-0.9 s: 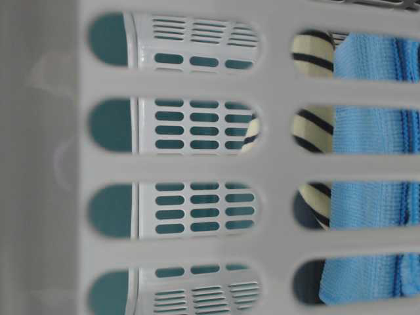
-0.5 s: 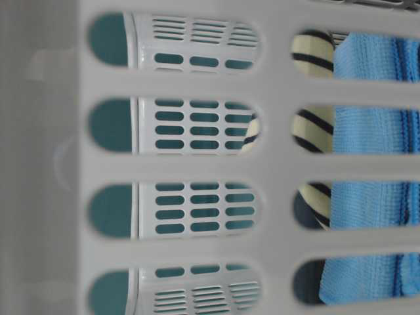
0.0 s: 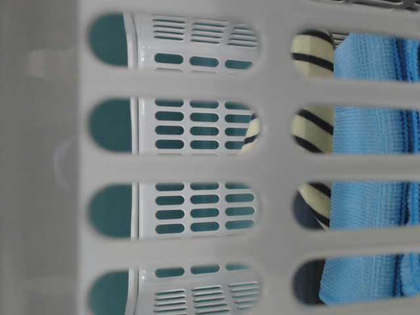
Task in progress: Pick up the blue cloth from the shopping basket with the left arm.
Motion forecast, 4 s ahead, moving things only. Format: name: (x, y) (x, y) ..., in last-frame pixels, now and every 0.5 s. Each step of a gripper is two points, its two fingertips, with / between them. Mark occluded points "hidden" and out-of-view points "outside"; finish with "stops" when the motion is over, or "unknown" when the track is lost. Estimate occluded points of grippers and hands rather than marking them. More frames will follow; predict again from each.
blue cloth: (377, 168) (377, 168) (377, 168) (378, 168) (379, 168) (324, 175) hidden hidden hidden
robot gripper: outside outside (216, 176)/(198, 172) (305, 182)/(287, 175) (395, 189)/(376, 178) (326, 193)/(316, 184) outside outside outside

